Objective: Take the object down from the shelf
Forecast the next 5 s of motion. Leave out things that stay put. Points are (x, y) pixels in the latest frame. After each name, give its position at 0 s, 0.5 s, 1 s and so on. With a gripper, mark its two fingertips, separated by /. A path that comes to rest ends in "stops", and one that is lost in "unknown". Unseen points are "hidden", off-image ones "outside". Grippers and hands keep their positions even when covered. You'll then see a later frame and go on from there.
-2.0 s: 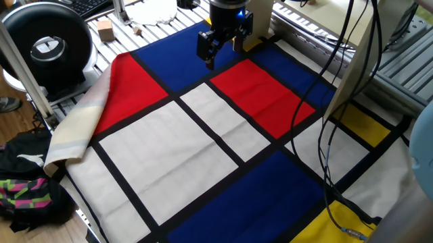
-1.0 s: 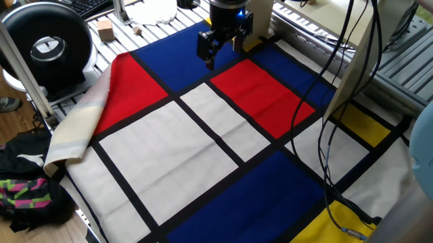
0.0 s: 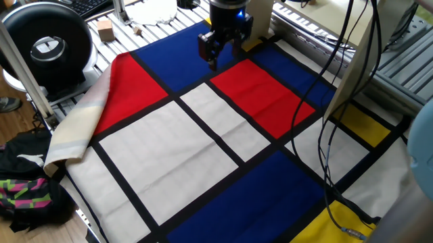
black two-finger gripper: (214, 70)/(236, 56) (223, 74)/(232, 71) (228, 74)/(231, 74) (228, 74)/(231, 74) (228, 74)/(231, 74) (228, 74)/(231, 74) (227, 73)/(230, 72) (227, 71)/(230, 70) (226, 71)/(229, 70) (217, 72)/(220, 72) (217, 72)/(220, 72)

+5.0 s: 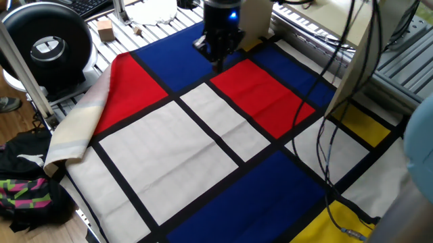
black two-finger gripper: (217, 72)/(220, 72) (204, 72)/(207, 71) (203, 72)/(206, 71) (203, 72)/(206, 71) (203, 72)/(206, 71) (203, 72)/(206, 71) (233, 63)/(236, 62) (245, 55)/(248, 55) (273, 36)/(275, 35) (296, 30)/(298, 29) (296, 30)/(298, 29)

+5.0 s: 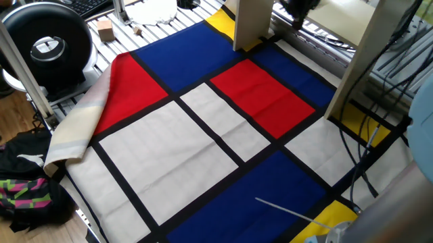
black two-finger gripper: (296, 30)/(298, 29) (298, 29)/(301, 28) (298, 28)/(301, 28) (305, 24)/(307, 24) (326, 12)/(329, 12) (334, 7)/(337, 7) stops

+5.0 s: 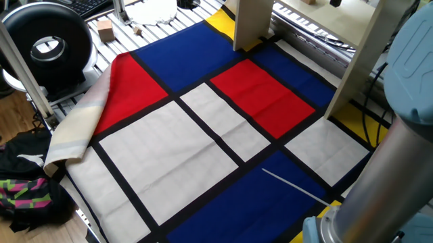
black two-finger gripper: (334, 6)/(337, 6) (327, 7)/(330, 9) (327, 6)/(331, 8) (326, 5)/(329, 6) (325, 4)/(328, 5) (325, 4)/(328, 5) (325, 4)/(328, 5) (325, 4)/(328, 5) outside outside outside

